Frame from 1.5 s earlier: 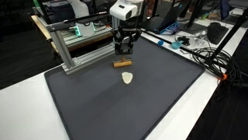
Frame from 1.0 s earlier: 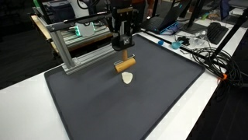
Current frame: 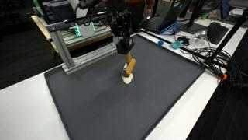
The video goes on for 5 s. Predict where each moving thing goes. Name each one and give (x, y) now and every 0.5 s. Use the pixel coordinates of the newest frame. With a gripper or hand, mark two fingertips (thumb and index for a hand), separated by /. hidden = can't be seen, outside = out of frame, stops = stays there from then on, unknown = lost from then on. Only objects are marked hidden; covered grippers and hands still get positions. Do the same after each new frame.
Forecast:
wooden hand roller: (129, 65) (130, 68) (130, 71) (131, 74) (133, 75) (131, 75) (129, 74) (129, 73) (126, 72) (121, 72) (117, 72)
gripper: (124, 44)/(128, 40) (122, 49)/(126, 45) (128, 51)/(130, 47) (126, 56)/(129, 51) (125, 57)/(128, 52) (122, 57)/(126, 52) (121, 57)/(124, 52) (121, 55)/(123, 50) (119, 54)/(122, 50) (115, 55)/(117, 50) (109, 55)/(112, 50)

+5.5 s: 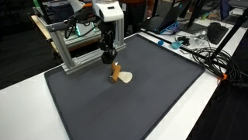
wooden hand roller: (115, 72) (123, 52) (126, 32) (120, 24) (110, 23) (109, 23) (116, 30) (114, 30) (109, 30) stops
human hand: (148, 15)/(149, 17) (148, 17)/(149, 19) (151, 14)/(152, 16) (155, 12)/(156, 15) (159, 12)/(160, 15) (159, 12)/(160, 15) (159, 12)/(159, 14) (158, 11)/(159, 14) (158, 11)/(159, 14) (157, 11)/(158, 13) (154, 10)/(155, 13)
gripper: (107, 55)/(110, 50) (112, 30)/(116, 26) outside outside outside outside (113, 8)/(119, 7) (108, 6)/(114, 5) (104, 6)/(111, 5) (101, 8)/(108, 7) (94, 8)/(106, 5)

